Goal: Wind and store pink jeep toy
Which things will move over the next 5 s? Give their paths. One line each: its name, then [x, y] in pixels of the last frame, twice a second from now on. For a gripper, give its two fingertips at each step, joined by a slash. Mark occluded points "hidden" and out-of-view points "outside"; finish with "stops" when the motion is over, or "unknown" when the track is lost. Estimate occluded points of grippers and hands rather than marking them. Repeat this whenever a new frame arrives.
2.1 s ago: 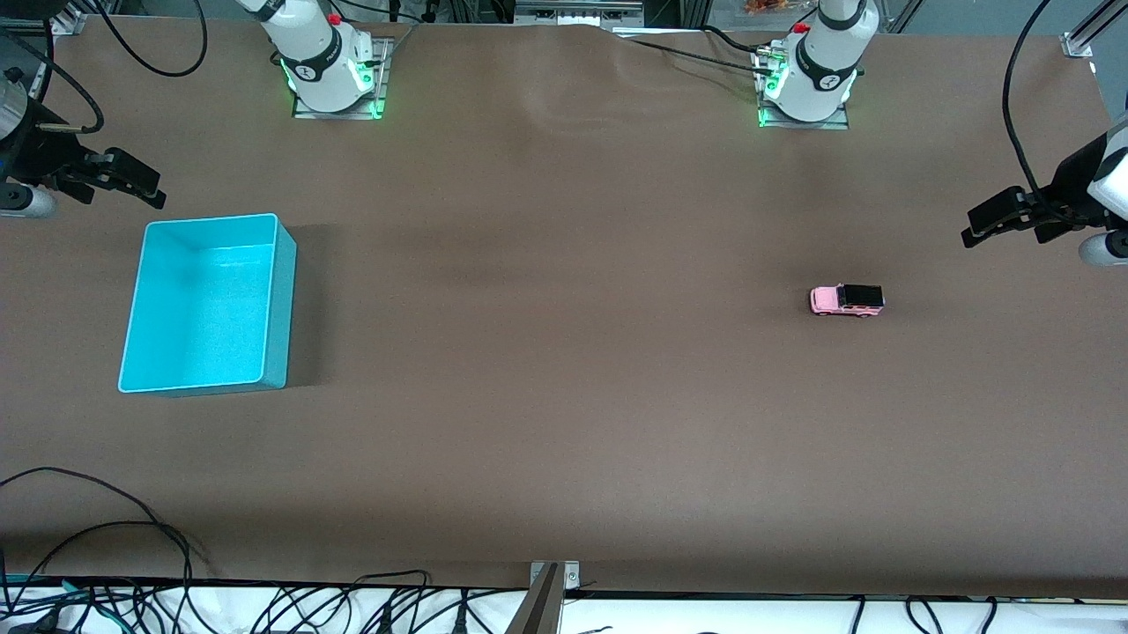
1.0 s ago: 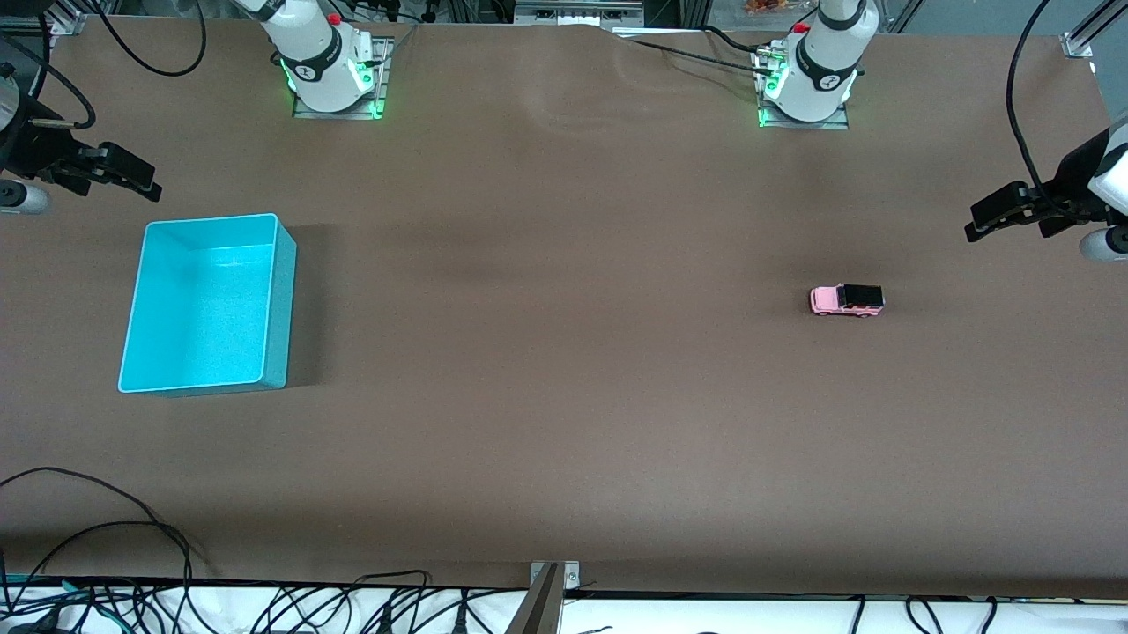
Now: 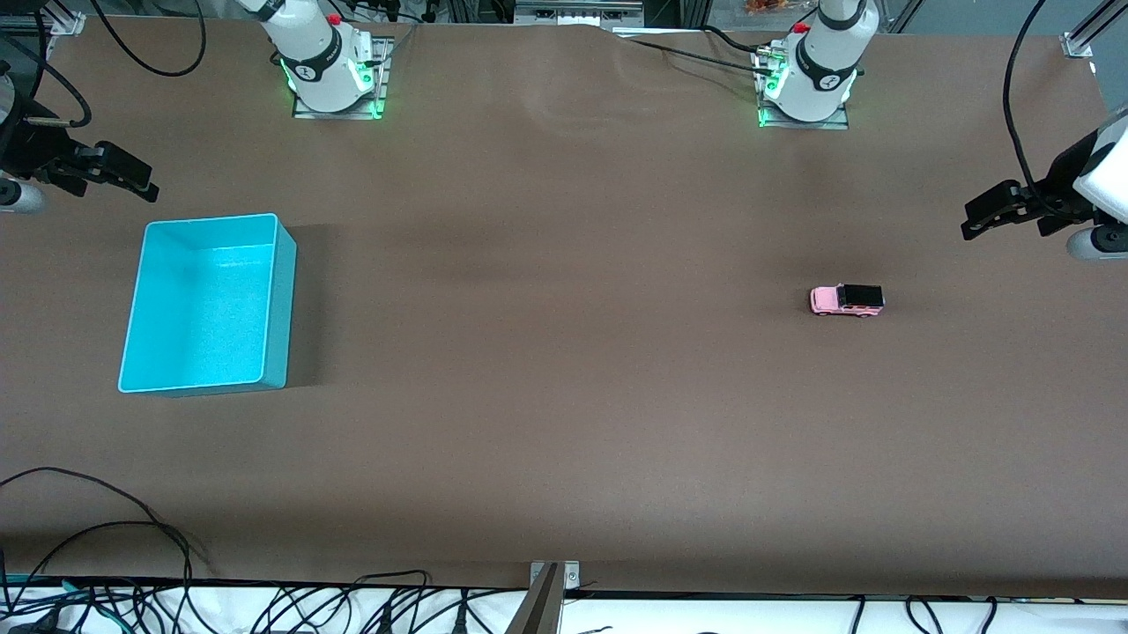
robot's left gripper: [967, 232]/[1037, 228] [969, 232]/[1039, 228] [969, 230]/[1039, 226] [968, 229]/[1038, 225] [961, 234]/[1028, 226] [950, 258]/[1005, 227] [930, 288]/[960, 237] [905, 311]/[908, 259] [891, 315]/[884, 268] [872, 322]/[866, 277] [860, 319]/[854, 276]

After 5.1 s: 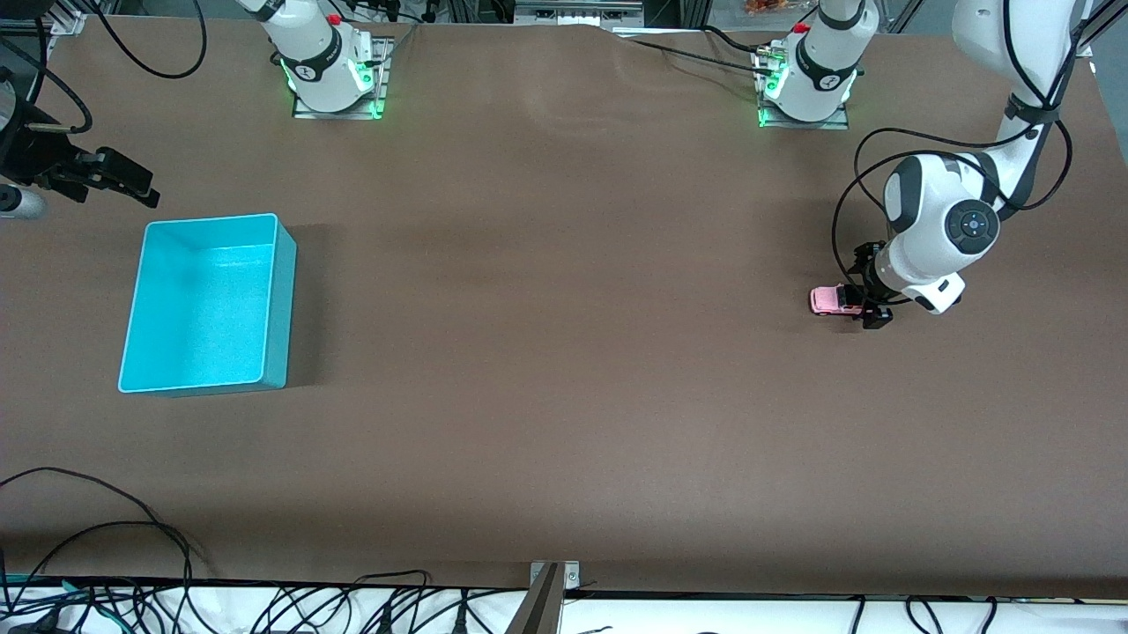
pink toy jeep with black roof: [846, 299] [845, 303] [817, 307] [762, 306] [726, 306] [730, 306] [768, 317] [828, 324] [845, 325] [861, 325] [864, 325]
robot's left gripper: [856, 317]/[851, 275] [852, 309]/[849, 287] [829, 325]/[827, 301] [755, 312]/[753, 289] [729, 315]/[727, 292] [732, 316]/[730, 293] [773, 327]/[770, 304] [835, 335]/[833, 312] [878, 337]/[876, 314] [888, 337]/[886, 314] [896, 345]/[893, 306]

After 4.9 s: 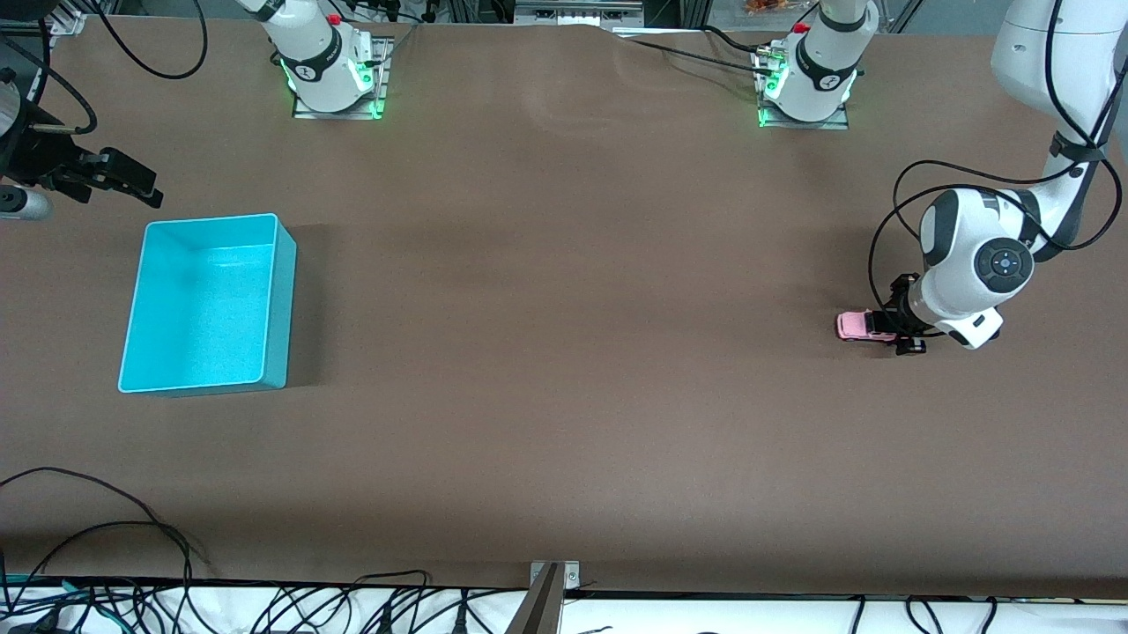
pink toy jeep with black roof: [874, 326] [818, 323] [735, 318] [619, 311] [492, 303] [392, 296] [336, 291] [324, 291] stops
robot's left gripper: [891, 343]/[889, 309] [916, 337]/[915, 289] [945, 347]/[954, 295] [971, 351]/[998, 303] [992, 345]/[1042, 313] [1005, 319]/[1071, 313] [1037, 299]/[1107, 306] [1054, 281]/outside [1054, 281]/[1126, 288] [1047, 280]/[1121, 289] [1022, 282]/[1098, 291]
robot's right gripper: [91, 197]/[156, 201] [92, 197]/[157, 201] [92, 197]/[157, 201] [92, 197]/[157, 201] [93, 197]/[158, 201] [94, 197]/[159, 201] [115, 207]/[179, 209] [114, 214]/[178, 216] [116, 234]/[179, 237] [125, 250]/[187, 253] [169, 275]/[224, 278]

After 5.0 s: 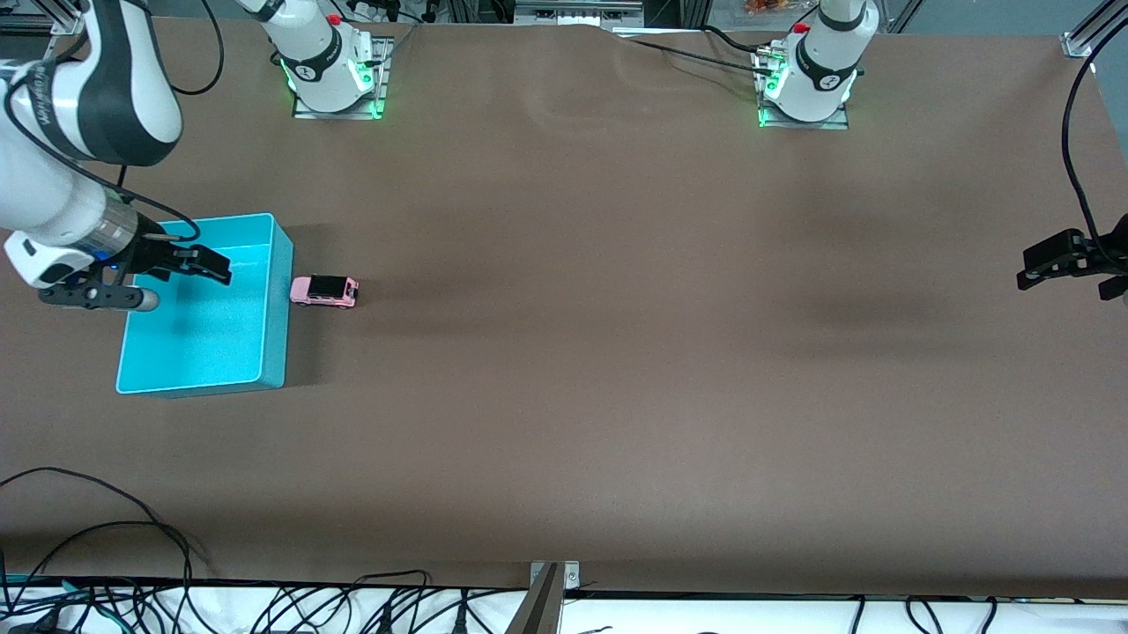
pink toy jeep with black roof: [324, 291] [324, 291] [324, 291] [324, 291] [324, 291] [323, 292] [312, 294] [279, 291] [231, 276] [191, 264] [202, 280]
robot's left gripper: [1022, 282]/[1098, 291] [1013, 280]/[1089, 288] [1016, 278]/[1091, 285] [1007, 278]/[1079, 286] [968, 278]/[1037, 289] [925, 277]/[997, 287] [905, 272]/[976, 280] [920, 273]/[990, 278] [909, 269]/[979, 276] stops
robot's right gripper: [170, 275]/[225, 278] [231, 270]/[280, 278] [266, 256]/[304, 281] [303, 257]/[319, 296] [319, 265]/[324, 307] [326, 273]/[329, 303] [316, 290]/[317, 314] [288, 281]/[290, 306] [222, 264]/[242, 281] [184, 256]/[206, 268] [197, 268]/[218, 280]

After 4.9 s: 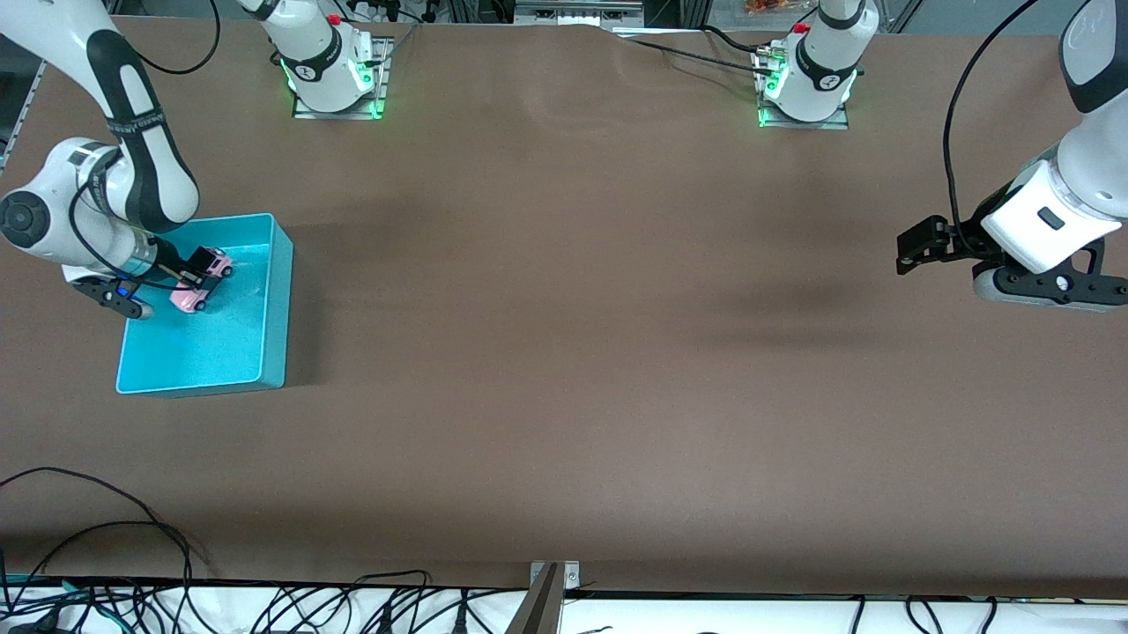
robot's right gripper: [193, 268]/[214, 280] [194, 265]/[224, 282] [149, 259]/[189, 281] [139, 262]/[188, 279] [159, 258]/[206, 281] [194, 250]/[253, 262] [118, 197]/[187, 202] [45, 176]/[115, 180] [54, 177]/[123, 180] [42, 175]/[111, 180] [44, 177]/[113, 181]

